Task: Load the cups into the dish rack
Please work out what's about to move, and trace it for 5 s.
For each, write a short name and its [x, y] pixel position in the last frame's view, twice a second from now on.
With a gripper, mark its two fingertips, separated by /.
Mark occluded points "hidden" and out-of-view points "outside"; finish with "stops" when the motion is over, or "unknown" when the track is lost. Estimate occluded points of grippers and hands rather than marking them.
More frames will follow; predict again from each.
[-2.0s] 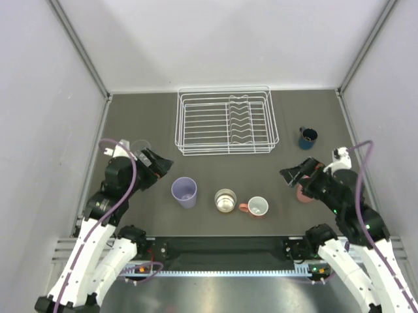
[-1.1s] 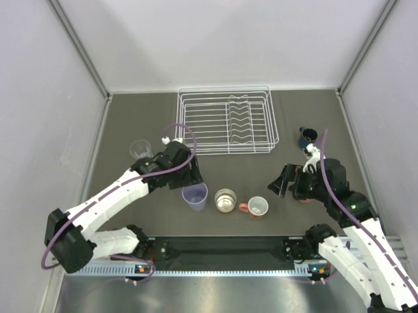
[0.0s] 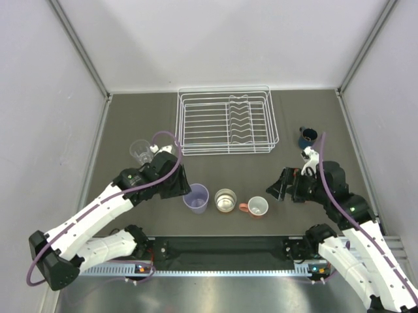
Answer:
purple plastic cup: [196, 198] [197, 198] [197, 183] [195, 154] [197, 146] [196, 143] [196, 146] [191, 146] [195, 125] [196, 111] hidden
robot's left gripper: [177, 192]/[189, 190] [181, 200]/[187, 199] [187, 193]/[187, 193] [180, 152]/[180, 152] [184, 147]/[184, 147] [182, 145]/[182, 145] [183, 147]/[183, 147] [178, 147]/[178, 148] [148, 160]/[163, 152] [149, 171]/[164, 165] [148, 176]/[165, 170]
robot's right gripper: [267, 190]/[285, 190] [266, 190]/[284, 191] [254, 189]/[270, 189] [227, 176]/[240, 172] [233, 138]/[234, 141] [223, 132]/[220, 137] [216, 134]/[213, 138] [209, 134]/[207, 135] [208, 112]/[216, 111] [192, 106]/[206, 103] [210, 89]/[222, 87]

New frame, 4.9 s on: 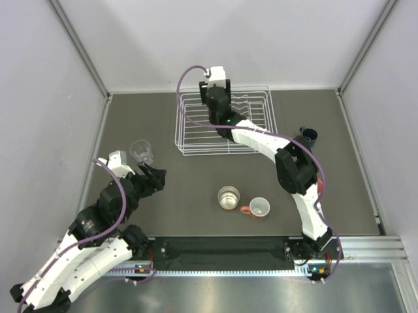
clear glass tumbler: [141, 153] [141, 153] [141, 153] [141, 153] [141, 153] [141, 153] [141, 153] [141, 153] [141, 153] [141, 153] [145, 143]
robot's left gripper: [147, 175]/[164, 170] [150, 176]/[167, 172] [150, 176]/[167, 172] [151, 177]/[168, 173] [154, 179]/[174, 174] [169, 181]/[187, 180] [190, 182]/[203, 182] [176, 172]/[191, 169] [126, 150]/[141, 140] [121, 159]/[129, 152] [129, 160]/[134, 155]
robot's right gripper: [207, 90]/[220, 89] [208, 96]/[220, 95] [211, 99]/[223, 98] [212, 99]/[224, 98] [206, 100]/[226, 97] [228, 113]/[252, 114] [251, 178]/[274, 177] [261, 181]/[283, 180] [262, 182]/[284, 181] [260, 181]/[283, 180] [257, 181]/[280, 179]

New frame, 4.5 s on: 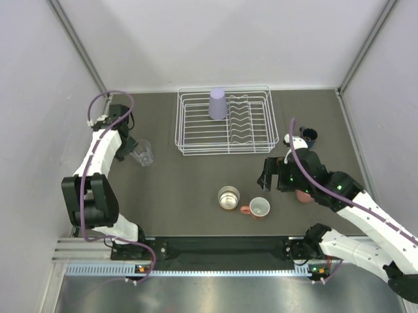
clear glass tumbler: [141, 153] [146, 142] [150, 132] [163, 125] [183, 138] [197, 151] [191, 147] [181, 141] [180, 140] stops
robot's left gripper: [122, 159]/[129, 152] [130, 161]/[135, 156] [134, 158]/[134, 158] [153, 127]/[153, 127] [177, 135]/[177, 135] [199, 152]/[199, 152] [184, 144]/[184, 144] [175, 139]/[175, 139] [174, 139]/[174, 139] [170, 138]/[170, 138] [153, 146]/[161, 143]
robot's right gripper: [259, 181]/[282, 180] [257, 181]/[280, 179] [257, 181]/[279, 179] [248, 178]/[268, 176] [242, 170]/[255, 168] [242, 172]/[247, 167] [233, 158]/[230, 147] [199, 144]/[199, 137] [186, 130]/[189, 128] [181, 127]/[183, 127] [181, 128]/[190, 128]

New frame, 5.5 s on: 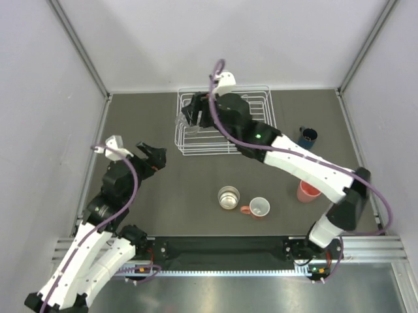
clear glass tumbler: [189, 123] hidden hidden hidden hidden hidden [219, 126] stops
robot's left gripper: [146, 159]/[164, 149] [141, 168]/[162, 161] [140, 169]/[161, 162] [141, 169]/[161, 162] [141, 169]/[161, 162] [150, 171]/[169, 165] [177, 173]/[190, 171] [222, 182]/[235, 188] [247, 183]/[257, 193] [251, 195]/[258, 203] [257, 200]/[257, 201]
robot's right gripper: [186, 109]/[202, 106] [201, 114]/[216, 110] [206, 113]/[221, 110] [210, 118]/[224, 115] [211, 121]/[226, 118] [209, 118]/[230, 114] [245, 138]/[269, 137] [273, 160]/[298, 162] [305, 167]/[331, 170] [309, 172]/[335, 176] [309, 173]/[335, 176]

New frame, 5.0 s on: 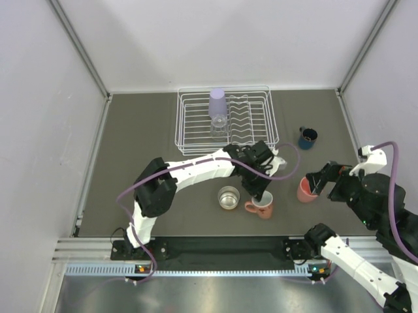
orange mug with handle: [261, 205] [241, 149] [210, 139] [197, 140] [196, 140] [197, 140] [195, 139] [220, 115] [251, 105] [255, 96] [259, 102]
robot's left gripper: [258, 198]/[259, 199] [238, 144]/[239, 144] [200, 138]/[200, 138] [196, 140]/[196, 140] [197, 140]/[196, 140] [198, 141]/[198, 141] [195, 150]/[193, 140] [164, 164]/[179, 155] [166, 175]/[185, 172] [167, 177]/[184, 176] [169, 184]/[185, 182]
robot's right gripper: [308, 173]/[335, 176] [287, 174]/[308, 166] [241, 168]/[243, 156] [209, 173]/[210, 162] [202, 163]/[203, 155] [195, 159]/[195, 155] [195, 155]/[195, 154] [222, 128]/[223, 128] [253, 113]/[255, 113] [255, 103]/[257, 103] [258, 111]/[260, 111]

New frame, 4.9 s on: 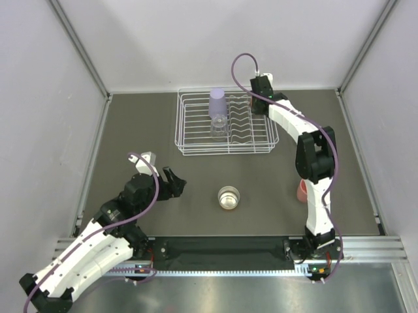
cream and brown metal cup: [229, 198] [229, 198] [229, 198] [229, 198] [229, 198] [229, 198] [229, 198] [229, 198] [230, 197] [232, 192] [228, 173]
robot's left gripper: [169, 183]/[185, 181] [171, 184]/[186, 181] [172, 183]/[187, 180] [173, 183]/[188, 180] [175, 185]/[190, 181] [185, 190]/[198, 187] [202, 192]/[216, 191] [213, 197]/[224, 196] [220, 197]/[222, 197] [225, 188]/[226, 188] [221, 166]/[221, 166]
robot's right gripper: [258, 111]/[260, 111] [259, 113]/[260, 113] [258, 114]/[259, 114] [255, 113]/[262, 113] [251, 112]/[266, 111] [248, 110]/[267, 109] [265, 166]/[283, 167] [264, 183]/[278, 184] [265, 187]/[280, 188] [255, 193]/[269, 193] [249, 178]/[251, 175]

